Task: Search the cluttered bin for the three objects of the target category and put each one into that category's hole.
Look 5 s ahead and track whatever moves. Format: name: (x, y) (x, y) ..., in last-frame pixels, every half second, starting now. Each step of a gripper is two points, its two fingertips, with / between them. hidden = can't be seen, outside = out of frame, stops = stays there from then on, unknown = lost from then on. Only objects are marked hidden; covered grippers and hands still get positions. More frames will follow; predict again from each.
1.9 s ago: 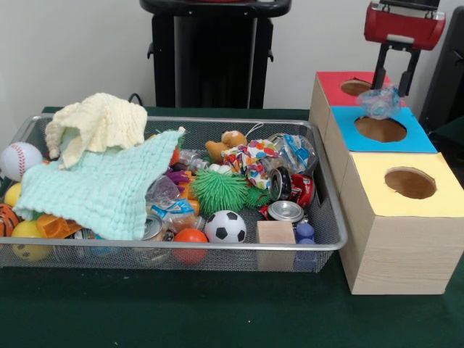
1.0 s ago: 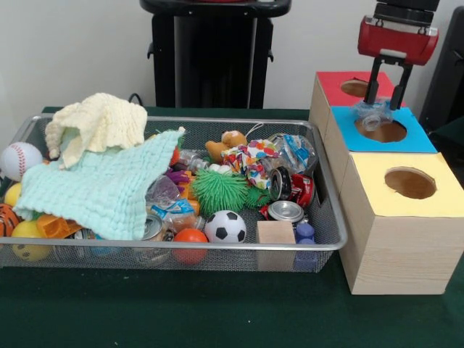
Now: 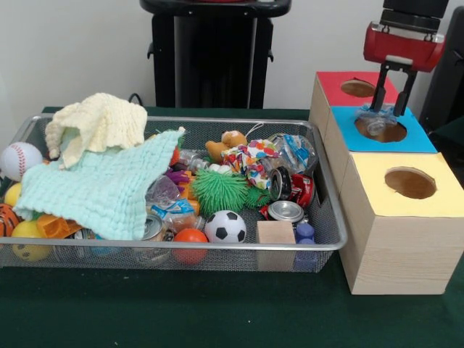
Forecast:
gripper: (387, 112)/(376, 110) (391, 112)/(376, 108) (400, 112)/(372, 106) (399, 111)/(371, 105) (349, 116)/(320, 109) (285, 130)/(257, 122) (265, 144)/(238, 138) (260, 157)/(234, 152) (247, 158)/(220, 157) (253, 143)/(228, 149) (286, 137)/(263, 149)

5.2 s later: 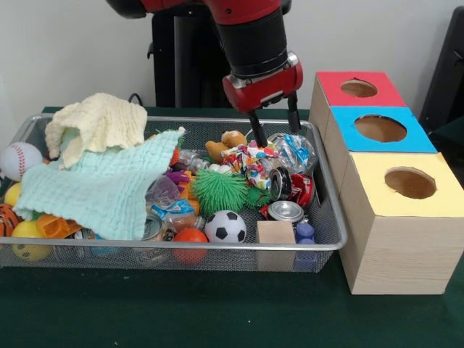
gripper: (289, 136)/(266, 147) (289, 124)/(266, 133) (267, 118)/(242, 126) (237, 134)/(211, 140) (211, 158)/(185, 165) (201, 168)/(175, 175) (189, 170)/(162, 177) (186, 176)/(158, 182) (186, 188)/(160, 194) (186, 195)/(161, 202) (179, 202)/(154, 209)

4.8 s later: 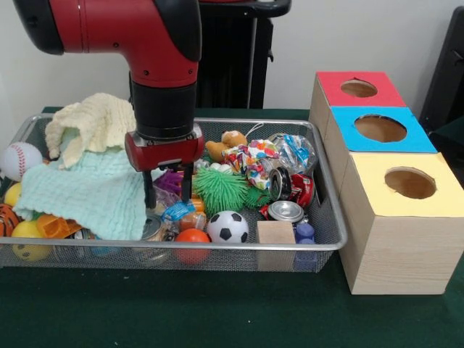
crushed plastic bottle with blue label: (173, 209) (173, 210) (174, 210) (175, 210) (181, 209) (188, 207) (188, 205) (187, 205) (187, 205) (188, 203) (191, 201)
small soccer ball: (228, 230) (226, 231) (225, 231) (227, 231) (231, 231) (238, 230) (240, 227) stops
orange ball: (192, 246) (190, 246) (189, 246) (190, 246) (195, 246) (203, 246) stops
crushed silver and gold can: (148, 239) (148, 240) (148, 240) (148, 240) (155, 240) (164, 237) (161, 237) stops
gripper: (181, 201)/(156, 207) (178, 205)/(152, 211) (178, 208)/(153, 214) (180, 209)/(153, 216) (186, 211)/(159, 220) (208, 215)/(182, 224) (223, 216)/(198, 226) (223, 216)/(198, 226) (223, 216)/(198, 226) (223, 213)/(199, 224) (229, 207)/(205, 219)

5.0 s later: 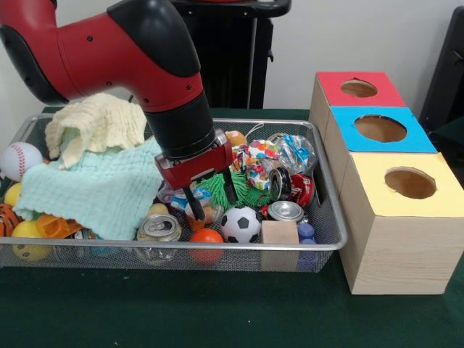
crushed plastic bottle with blue label: (191, 201) (191, 200) (191, 201) (184, 204) (165, 200) (160, 200) (159, 200) (161, 191) (160, 143) (184, 65) (258, 62)
crushed silver and gold can: (159, 239) (159, 239) (159, 239) (159, 239) (148, 239) (145, 238) (143, 238) (144, 238) (149, 238) stops
gripper: (229, 207)/(205, 219) (229, 204)/(206, 217) (230, 206)/(209, 219) (219, 203)/(199, 215) (186, 201)/(163, 212) (175, 200)/(152, 211) (166, 205)/(166, 205) (166, 205)/(166, 205) (160, 145)/(160, 145) (179, 71)/(179, 71) (260, 50)/(260, 50)

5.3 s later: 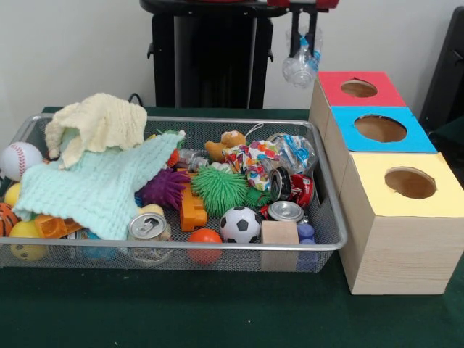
crushed plastic bottle with blue label: (302, 59) (338, 69) (362, 75) (363, 75) (365, 77) (369, 85) (368, 97) (372, 111) (386, 117) (400, 121) (402, 122)
gripper: (299, 56)/(299, 56) (335, 65)/(335, 65) (357, 71)/(357, 71) (358, 72)/(358, 72) (359, 71)/(359, 71) (363, 81)/(363, 81) (359, 94)/(359, 94) (364, 109)/(364, 109) (381, 114)/(381, 114) (392, 117)/(392, 117) (396, 118)/(396, 118)

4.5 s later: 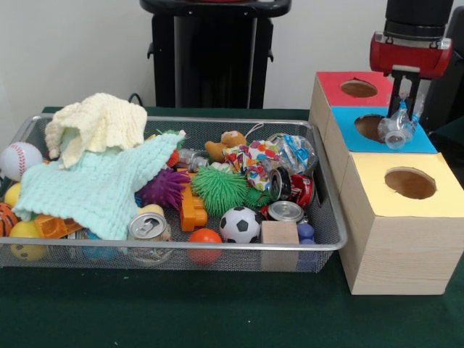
crushed plastic bottle with blue label: (401, 122) (402, 122) (388, 118) (366, 105) (370, 99) (383, 95) (391, 96) (388, 101) (385, 106) stops
gripper: (394, 118)/(394, 118) (395, 118)/(395, 118) (381, 112)/(381, 112) (355, 99)/(355, 99) (359, 91)/(359, 91) (377, 89)/(377, 89) (386, 91)/(386, 91) (382, 96)/(382, 96) (378, 102)/(378, 102) stops

